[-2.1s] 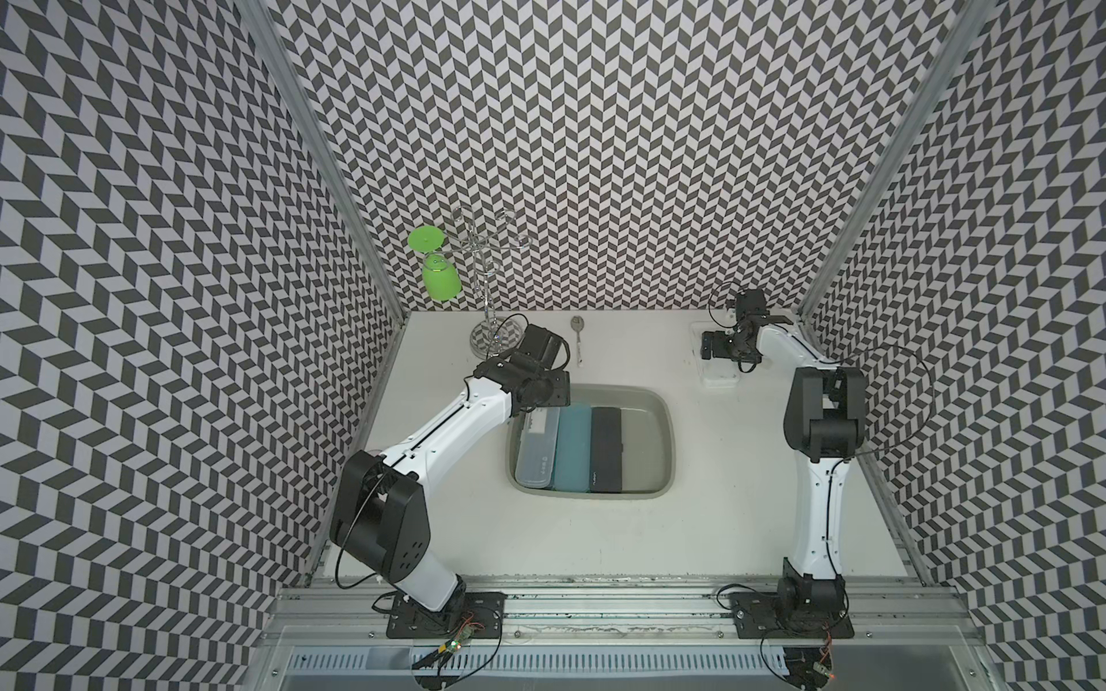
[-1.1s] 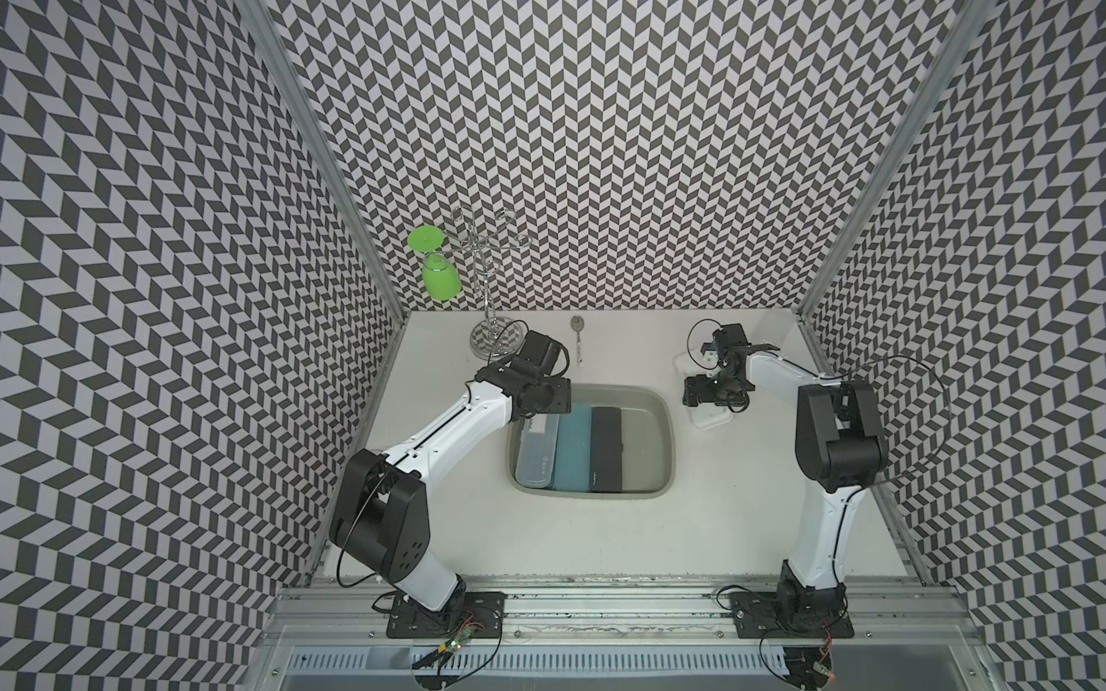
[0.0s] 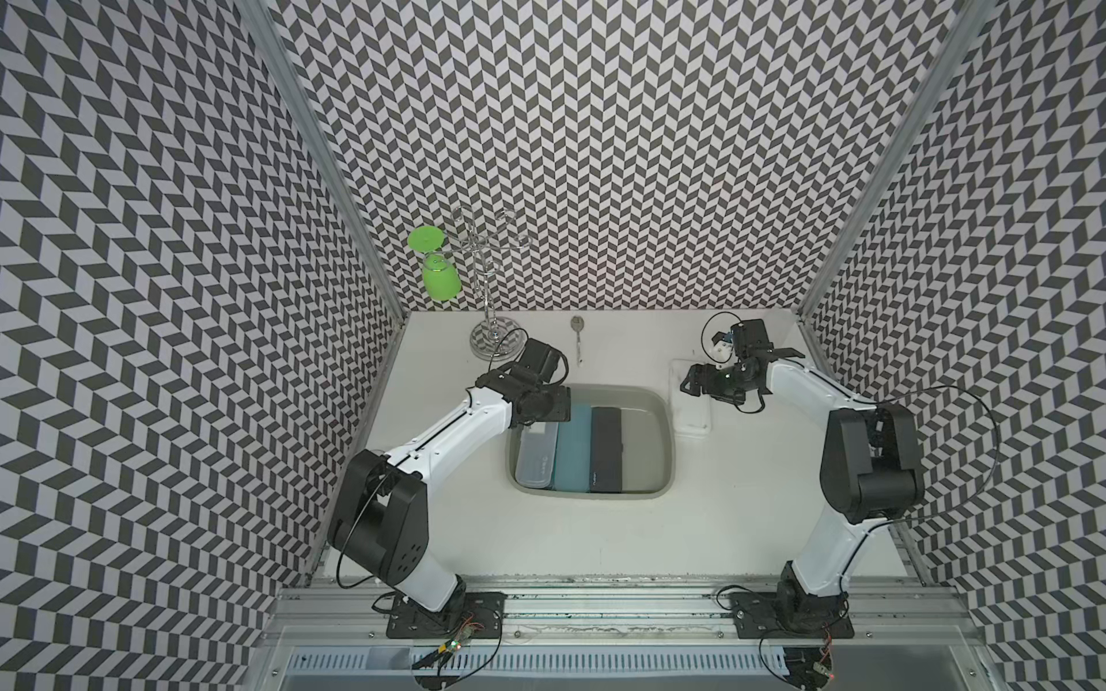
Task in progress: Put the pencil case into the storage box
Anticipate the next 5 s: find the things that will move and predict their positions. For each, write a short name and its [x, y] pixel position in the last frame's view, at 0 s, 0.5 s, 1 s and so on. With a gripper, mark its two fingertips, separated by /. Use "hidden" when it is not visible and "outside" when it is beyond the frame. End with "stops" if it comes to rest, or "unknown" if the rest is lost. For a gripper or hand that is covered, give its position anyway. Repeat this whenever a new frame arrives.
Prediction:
white pencil case: [689, 396] [690, 397] [691, 396] [693, 387] [703, 379] [707, 384] [710, 396] [729, 407] [740, 411] stops
robot's left gripper: [540, 408]/[568, 407] [540, 408]/[568, 408] [536, 414]/[564, 414] [536, 414]/[564, 414] [535, 412]/[563, 412] [544, 398]/[572, 398] [577, 391]/[605, 393] [593, 387]/[621, 390] [691, 381]/[719, 387] [720, 419]/[749, 426] [715, 423]/[748, 429]
robot's right gripper: [681, 387]/[711, 394] [667, 388]/[704, 392] [671, 391]/[709, 395] [670, 385]/[708, 386] [696, 379]/[728, 386] [695, 382]/[721, 392] [704, 392]/[719, 407] [730, 398]/[741, 418] [739, 401]/[749, 422] stops

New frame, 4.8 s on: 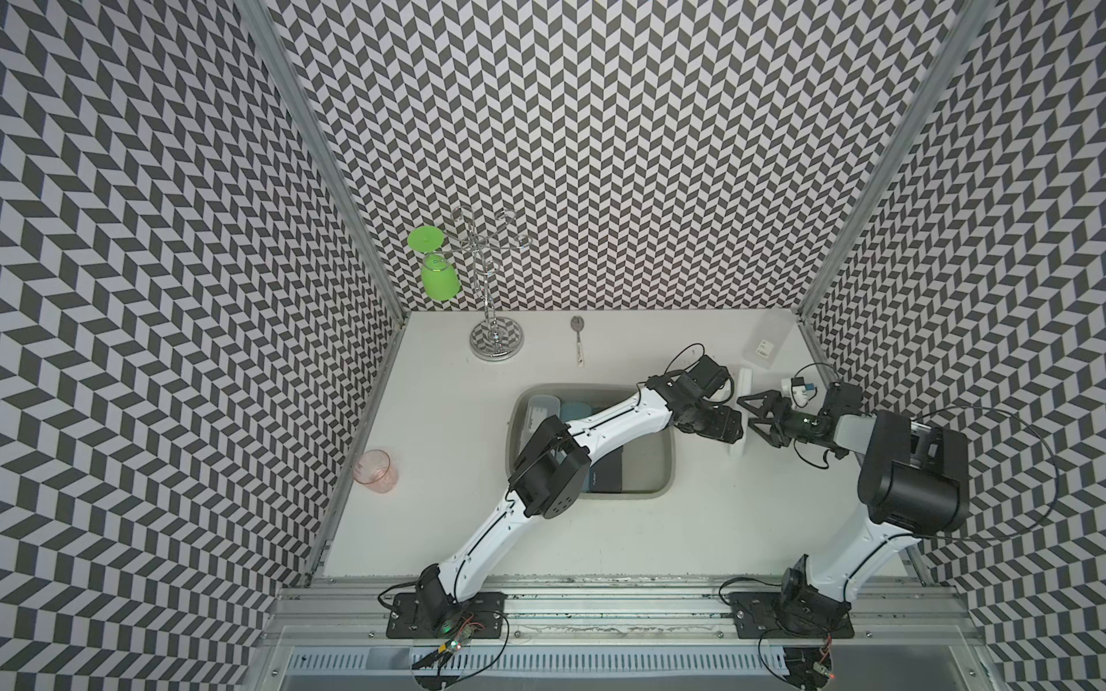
white pencil case: [740, 411] [741, 415] [734, 418] [725, 417] [717, 416] [712, 416] [689, 383] [662, 362] [630, 423] [638, 432] [646, 439]
robot's left gripper: [711, 428]/[743, 435] [719, 416]/[754, 422] [717, 425]/[751, 429] [718, 431]/[746, 436] [716, 430]/[731, 433] [714, 430]/[727, 433] [708, 429]/[721, 431] [648, 378]/[662, 377] [622, 443]/[634, 440] [632, 448]/[644, 444] [639, 450]/[662, 444]
robot's right gripper: [739, 402]/[748, 423] [738, 403]/[747, 424] [732, 408]/[741, 429] [724, 408]/[734, 429] [721, 405]/[734, 429] [722, 400]/[736, 427] [731, 374]/[743, 399] [731, 381]/[742, 406] [729, 388]/[740, 413] [727, 394]/[739, 419] [726, 399]/[738, 424]

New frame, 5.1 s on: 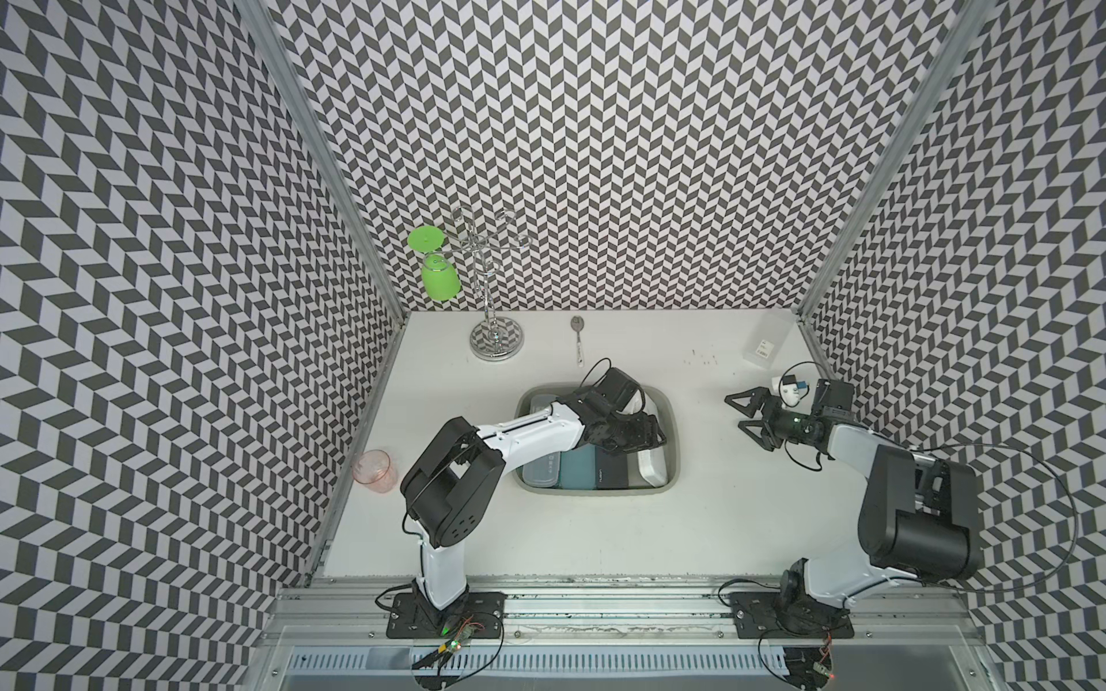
robot's left gripper: [639, 448]/[665, 441] [617, 437]/[647, 435] [615, 419]/[634, 418] [624, 433]/[642, 433] [627, 444]/[643, 443] [627, 437]/[648, 437] [569, 397]/[592, 395] [550, 421]/[571, 419] stops
robot's right gripper: [726, 399]/[738, 424] [725, 398]/[737, 423] [711, 395]/[725, 418] [671, 394]/[688, 409] [656, 403]/[675, 416] [656, 394]/[677, 404] [647, 395]/[664, 396] [623, 416]/[638, 415] stops

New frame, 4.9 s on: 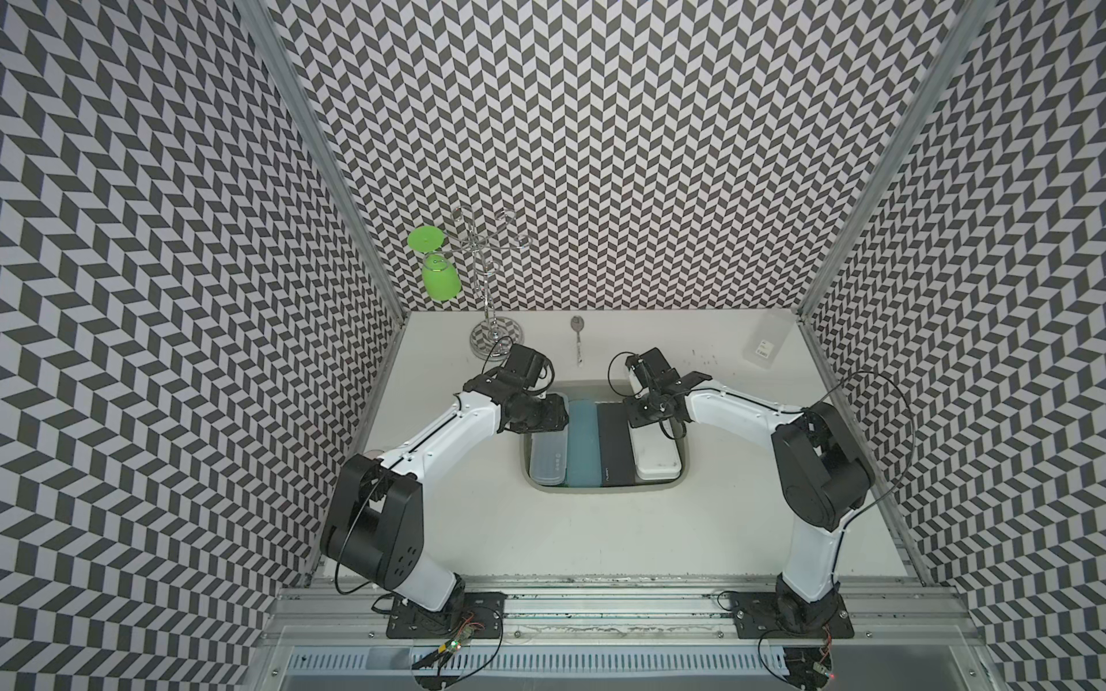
robot's left gripper: [546, 423]/[568, 421] [547, 419]/[569, 418] [547, 419]/[569, 418] [548, 419]/[569, 418] [548, 419]/[569, 418] [545, 428]/[566, 426] [545, 427]/[566, 426] [545, 406]/[567, 406] [548, 396]/[574, 395] [616, 418]/[649, 418] [630, 435]/[663, 436]
robot's right gripper: [628, 418]/[639, 415] [632, 420]/[643, 417] [645, 436]/[657, 432] [651, 463]/[662, 460] [632, 424]/[644, 421] [633, 440]/[645, 437] [633, 440]/[644, 436] [630, 436]/[649, 430] [651, 384]/[678, 382] [682, 412]/[710, 417] [667, 417]/[692, 422]

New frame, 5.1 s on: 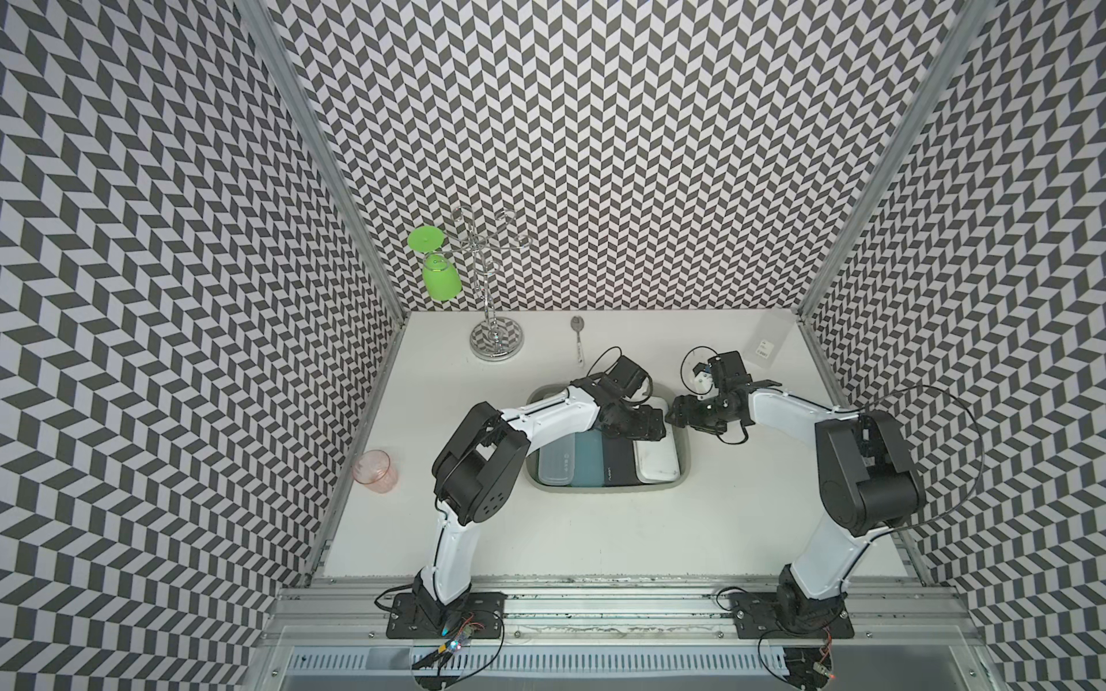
robot's left gripper: [633, 434]/[666, 435] [639, 430]/[669, 426] [656, 418]/[684, 415] [637, 413]/[669, 411] [604, 441]/[637, 437] [612, 439]/[644, 432] [615, 433]/[647, 426] [619, 431]/[646, 425] [622, 426]/[649, 422] stops

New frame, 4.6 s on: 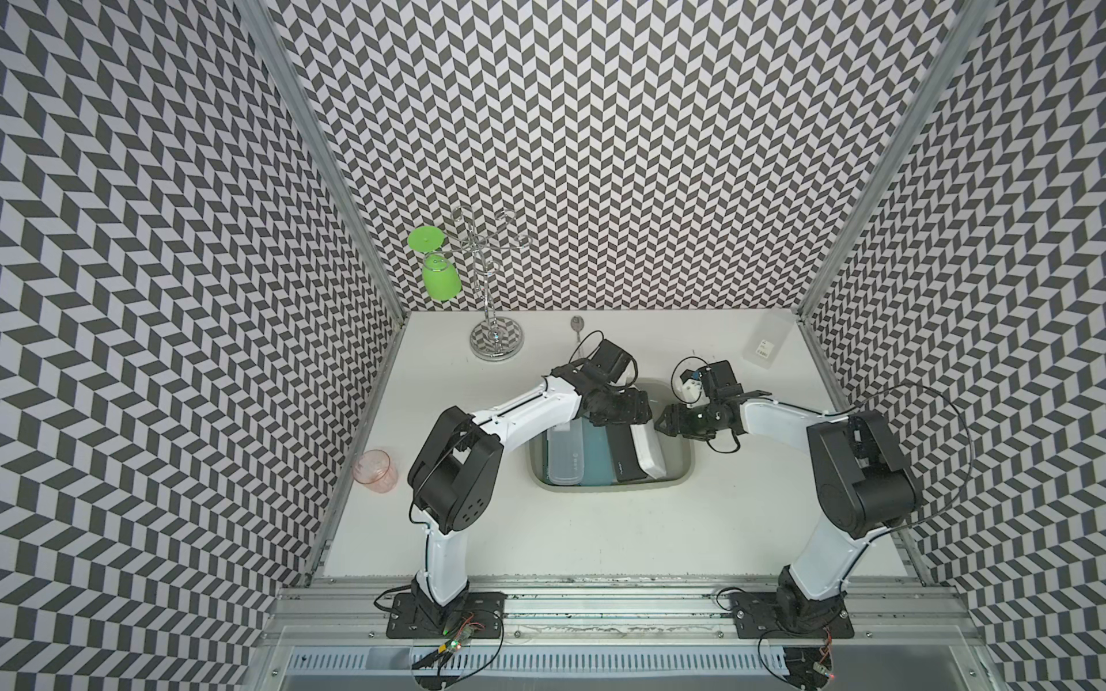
robot's left gripper: [620, 418]/[650, 416] [621, 423]/[652, 421] [630, 428]/[647, 427] [631, 427]/[647, 425] [621, 424]/[637, 423] [616, 424]/[641, 421] [631, 425]/[656, 423] [624, 431]/[651, 430] [624, 432]/[651, 431] [635, 437]/[657, 435] [635, 437]/[648, 435]

